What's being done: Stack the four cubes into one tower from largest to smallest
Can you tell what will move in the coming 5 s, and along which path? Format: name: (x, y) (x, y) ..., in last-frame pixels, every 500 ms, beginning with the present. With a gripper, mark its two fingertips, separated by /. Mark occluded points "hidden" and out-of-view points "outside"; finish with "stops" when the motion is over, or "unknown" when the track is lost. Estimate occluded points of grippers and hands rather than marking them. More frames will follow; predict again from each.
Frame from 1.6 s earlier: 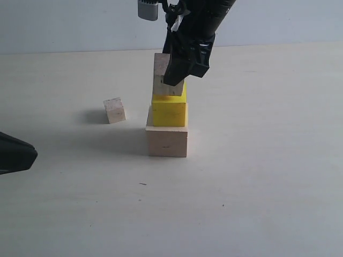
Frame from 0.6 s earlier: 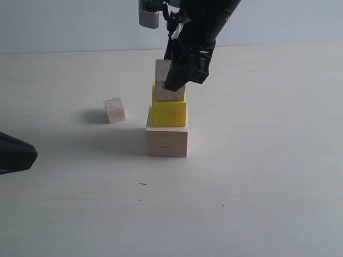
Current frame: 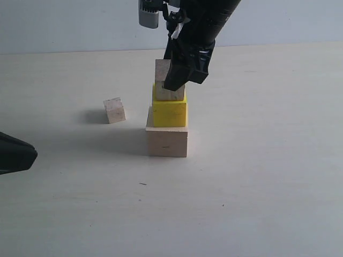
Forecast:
robot's left gripper: (33, 156)/(36, 160) (33, 156)/(36, 161) (33, 156)/(36, 161) (34, 156)/(36, 161) (36, 157)/(39, 161) (38, 155)/(41, 159) (47, 151)/(50, 154) (49, 145)/(52, 148) stops
robot's right gripper: (168, 89)/(167, 66) (167, 88)/(166, 63) (165, 84)/(165, 55) (165, 23)/(170, 15) (210, 67)/(210, 67) (207, 121)/(207, 121) (201, 118)/(201, 117) (193, 119)/(193, 119) (189, 117)/(189, 117) (188, 123)/(188, 123) (215, 113)/(215, 113)

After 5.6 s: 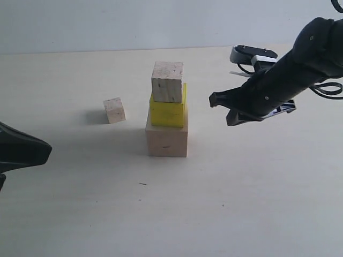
robot's left gripper: (47, 151)/(50, 154) (49, 153)/(49, 153) (49, 151)/(49, 152) (49, 151)/(50, 151) (49, 151)/(50, 151) (49, 151)/(50, 151) (49, 151)/(50, 151) (49, 151)/(50, 151) (35, 141)/(36, 142) (67, 111)/(68, 111) (96, 98)/(96, 99)
robot's right gripper: (227, 121)/(227, 121) (206, 104)/(206, 104) (192, 104)/(192, 104) (190, 107)/(190, 107) (193, 94)/(193, 94) (187, 91)/(187, 91) (187, 90)/(187, 90) (191, 92)/(191, 93) (219, 75)/(219, 75) outside outside

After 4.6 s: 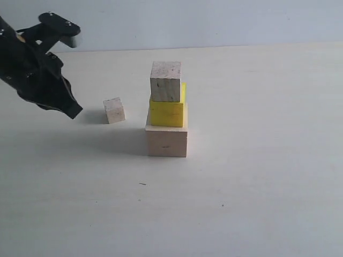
small wooden cube: (114, 110) (114, 110) (114, 110) (114, 110) (114, 110) (114, 110) (114, 110) (114, 112) (121, 101) (135, 78) (149, 54)
robot's left gripper: (75, 109)/(75, 110) (96, 99)/(97, 101) (98, 89)/(108, 115) (104, 96)/(108, 120) (106, 100)/(109, 123) (109, 93)/(114, 121) (109, 91)/(116, 119) (111, 99)/(115, 118) (84, 81)/(93, 98) (96, 4)/(103, 28) (137, 11)/(136, 39)
robot's right gripper: outside outside outside outside outside outside outside outside (301, 1)/(302, 1) (304, 5)/(304, 5) (317, 26)/(317, 26)

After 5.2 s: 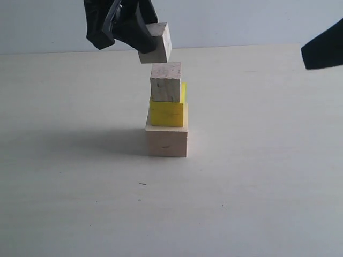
small wooden cube: (155, 43) (162, 46) (164, 54) (166, 54) (166, 57) stops
robot's left gripper: (154, 23)/(152, 50) (160, 31)/(158, 56) (162, 37)/(160, 62) (165, 34)/(163, 58) (165, 40)/(163, 64) (165, 41)/(162, 65) (166, 42)/(164, 66) (166, 43)/(164, 66) (165, 42)/(163, 66) stops
robot's right gripper: (301, 64)/(301, 64) (286, 101)/(286, 101) stops

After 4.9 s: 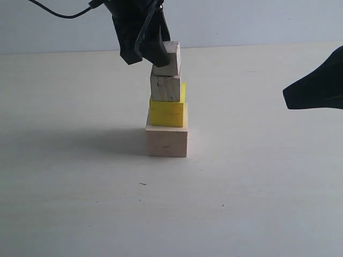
robot's left gripper: (165, 41)/(164, 65) (163, 39)/(164, 70) (142, 8)/(149, 40) (117, 14)/(118, 14) (110, 42)/(110, 43) (112, 113)/(113, 113) (113, 125)/(114, 125) (114, 124)/(114, 125) stops
robot's right gripper: (285, 99)/(285, 99) (285, 99)/(285, 99) (285, 99)/(285, 99) (264, 72)/(264, 72) (232, 93)/(232, 93) (221, 121)/(221, 121) (205, 101)/(205, 101) (221, 85)/(221, 85) (201, 93)/(201, 93) (192, 95)/(192, 95) (190, 96)/(190, 96)

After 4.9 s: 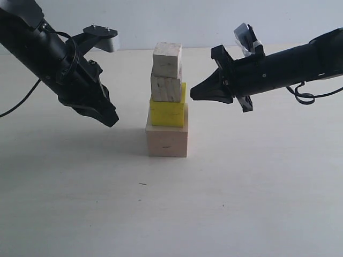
robot's left gripper: (114, 122)/(114, 122) (114, 122)/(114, 122) (114, 122)/(114, 122) (114, 122)/(114, 122) (114, 121)/(115, 122) (114, 121)/(115, 122) (114, 121)/(115, 122) (114, 122)/(115, 122) (111, 71)/(111, 71) (62, 35)/(63, 36) (41, 29)/(41, 29)
robot's right gripper: (191, 96)/(191, 96) (186, 98)/(186, 98) (187, 98)/(187, 99) (198, 103)/(199, 103) (195, 111)/(195, 111) (193, 111)/(193, 111) (188, 113)/(188, 113) (194, 110)/(194, 110) (242, 58)/(242, 58) outside outside

